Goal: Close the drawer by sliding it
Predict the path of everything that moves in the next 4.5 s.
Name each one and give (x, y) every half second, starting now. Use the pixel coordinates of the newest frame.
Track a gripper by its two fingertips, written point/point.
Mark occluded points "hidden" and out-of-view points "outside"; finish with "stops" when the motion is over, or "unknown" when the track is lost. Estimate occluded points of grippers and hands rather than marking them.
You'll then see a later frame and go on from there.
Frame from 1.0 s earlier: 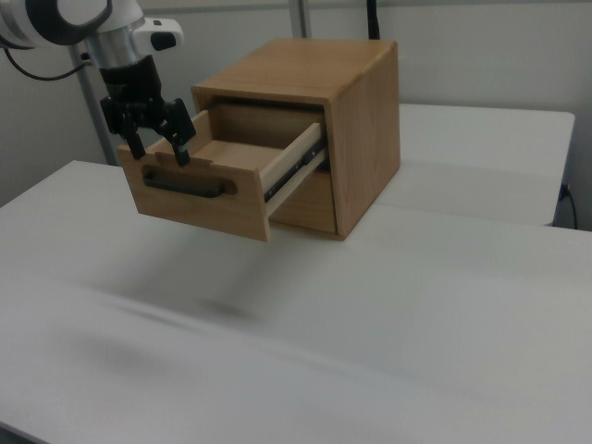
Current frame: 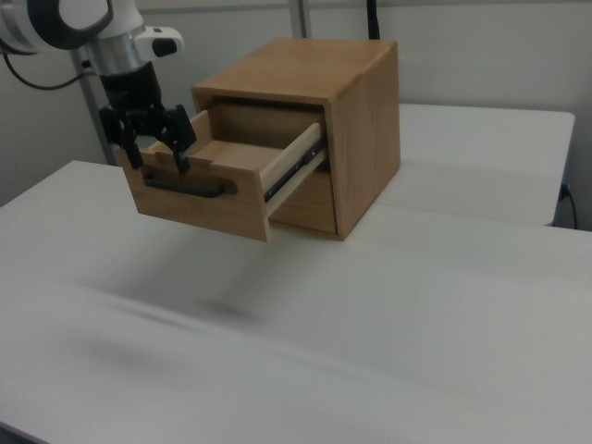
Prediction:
wooden drawer with black handle: (223, 173) (227, 170) (231, 166) (250, 154) (260, 143) (267, 134) stops
gripper: (186, 171)/(143, 168) (184, 199)/(158, 198) (180, 199)/(180, 199) (223, 167)/(222, 167) (260, 145)/(260, 145) (272, 138)/(272, 138) (251, 149)/(238, 138) (155, 155)/(134, 143) (183, 160)/(144, 154) unknown

